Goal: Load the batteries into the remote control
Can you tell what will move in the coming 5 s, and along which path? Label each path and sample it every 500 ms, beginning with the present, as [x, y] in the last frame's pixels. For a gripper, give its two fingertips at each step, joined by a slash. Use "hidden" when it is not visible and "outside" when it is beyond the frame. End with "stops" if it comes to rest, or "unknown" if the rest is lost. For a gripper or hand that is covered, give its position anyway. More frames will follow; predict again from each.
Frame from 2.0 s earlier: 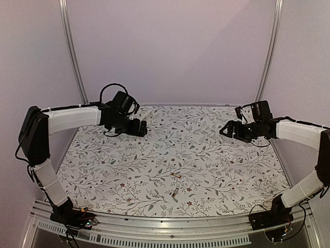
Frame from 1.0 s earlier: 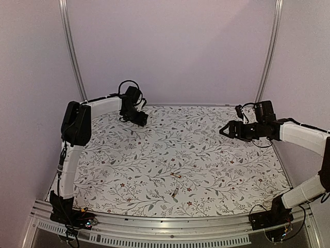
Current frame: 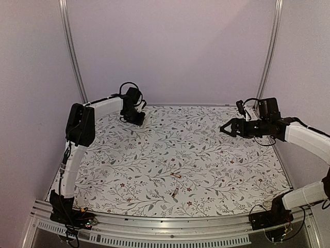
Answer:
white remote control: [145, 118] [153, 119] [167, 137] [172, 160] [177, 166] [179, 164] [189, 125] [211, 86] [206, 85] [203, 84] [197, 91]
white battery cover: hidden hidden hidden hidden hidden hidden hidden [206, 106] [199, 105] [196, 104] [190, 107]
robot's left gripper: [139, 123]/[141, 124] [151, 117]/[153, 116] [158, 143]/[161, 142] [166, 165]/[168, 165] [170, 169]/[173, 169] [170, 169]/[175, 167] [137, 107]/[144, 102] [164, 112]/[169, 123] [191, 111]/[195, 125] [200, 109]/[202, 116] [193, 111]/[197, 117]
robot's right gripper: [220, 129]/[232, 131] [215, 131]/[227, 119] [191, 156]/[198, 128] [188, 168]/[188, 144] [185, 174]/[182, 154] [183, 173]/[182, 163] [188, 137]/[190, 126] [200, 93]/[201, 87] [194, 90]/[193, 87] [193, 92]/[191, 89] [200, 91]/[200, 89]

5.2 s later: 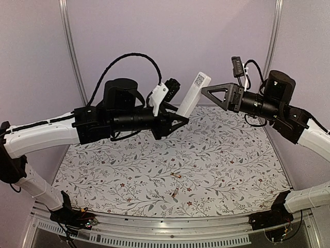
white remote control: [193, 96] [194, 106] [195, 111] [197, 113] [201, 111] [200, 112] [200, 113] [201, 111] [202, 111] [202, 112] [205, 115]
white battery cover: [185, 109] [185, 115] [185, 119] [187, 120] [190, 118] [189, 118] [188, 119] [187, 118] [185, 118] [185, 119] [180, 118]
robot's left gripper: [183, 113]/[188, 120] [179, 116]/[184, 123] [180, 122]/[185, 130] [180, 123]/[185, 131] [162, 119]/[175, 125] [178, 123]/[186, 119] [185, 122]/[189, 118] [183, 122]/[186, 119] [182, 120]/[184, 118] [181, 124]/[183, 122] [185, 117]/[185, 117]
robot's right gripper: [203, 90]/[207, 92] [197, 96]/[205, 100] [197, 102]/[201, 104] [199, 105]/[200, 106] [207, 102]/[208, 103] [205, 102]/[205, 104] [203, 104]/[204, 106] [205, 103]/[205, 104] [206, 101]/[206, 103] [206, 105]/[207, 107] [208, 105]/[208, 107]

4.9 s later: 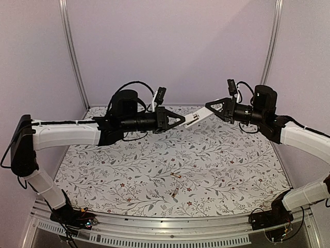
white remote control: [203, 114] [212, 118] [212, 128] [212, 134] [212, 135] [214, 140] [218, 151] [224, 158] stops
white battery cover: [185, 119] [166, 115] hidden hidden [147, 164] stops
robot's left gripper: [184, 120]/[184, 120] [165, 115]/[165, 115] [132, 143]/[132, 144] [138, 153]/[138, 153] [146, 157]/[149, 158] [141, 154]/[150, 155] [167, 155]/[172, 165] [175, 169]/[176, 178] [178, 172]/[178, 178] [176, 176]/[176, 178] [173, 175]/[173, 177]
robot's right gripper: [207, 106]/[208, 107] [217, 111]/[218, 112] [216, 122]/[217, 124] [216, 124]/[217, 125] [216, 126]/[217, 127] [216, 129]/[217, 130] [220, 142]/[221, 144] [226, 149]/[227, 150] [228, 150]/[230, 152] stops

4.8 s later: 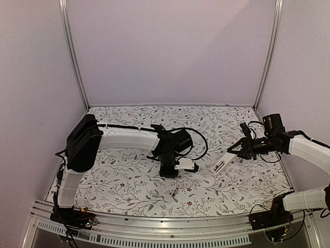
white remote control: [226, 160] [223, 159] [216, 158] [210, 156] [209, 156] [209, 156] [209, 155] [209, 155] [208, 151] [207, 148] [206, 148]
small orange battery: hidden [188, 144] [197, 148] [204, 154] [204, 157] [203, 159] [203, 159] [203, 159] [202, 155] [200, 152] [200, 152]
robot's left gripper: [173, 175]/[173, 178] [176, 166]/[176, 167] [195, 146]/[196, 147] [203, 156]/[204, 158] [203, 157]/[204, 159] [201, 158]/[202, 161] [199, 157]/[202, 161] [192, 151]/[202, 163] [169, 149]/[186, 149] [181, 156]/[191, 145] [191, 155]/[199, 143]
robot's right gripper: [229, 151]/[230, 152] [227, 149]/[228, 151] [217, 149]/[219, 151] [211, 148]/[212, 150] [210, 147]/[212, 149] [210, 146]/[212, 148] [210, 146]/[212, 148] [210, 146]/[212, 148] [211, 142]/[213, 144] [211, 139]/[212, 141] [210, 139]/[211, 141]

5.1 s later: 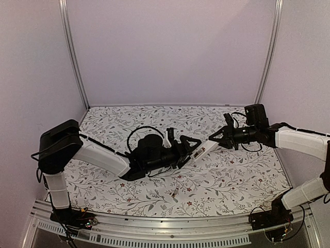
robot's left gripper: [193, 154]/[200, 142] [195, 154]/[203, 143] [197, 154]/[205, 145] [197, 154]/[203, 147] [197, 153]/[202, 147] [192, 152]/[200, 145] [190, 138]/[198, 139] [191, 146]/[197, 151] [195, 151]/[200, 155] [193, 149]/[199, 154] [168, 152]/[177, 161]

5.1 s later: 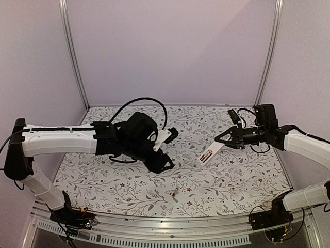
white remote control: [213, 150] [219, 152] [223, 150] stops
small orange battery: [205, 156] [210, 157] [213, 155] stops
robot's left gripper: [165, 159]/[174, 167] [165, 176]/[163, 195] [181, 188]/[172, 204] [182, 184]/[174, 200] [179, 187]/[172, 201] [177, 186]/[172, 197] [178, 186]/[172, 197] [177, 186]/[175, 194] [174, 167]/[179, 174] [160, 170]/[169, 171] [156, 178]/[165, 177]
robot's right gripper: [216, 140]/[217, 141] [223, 142]/[223, 144] [225, 141]/[226, 143] stops

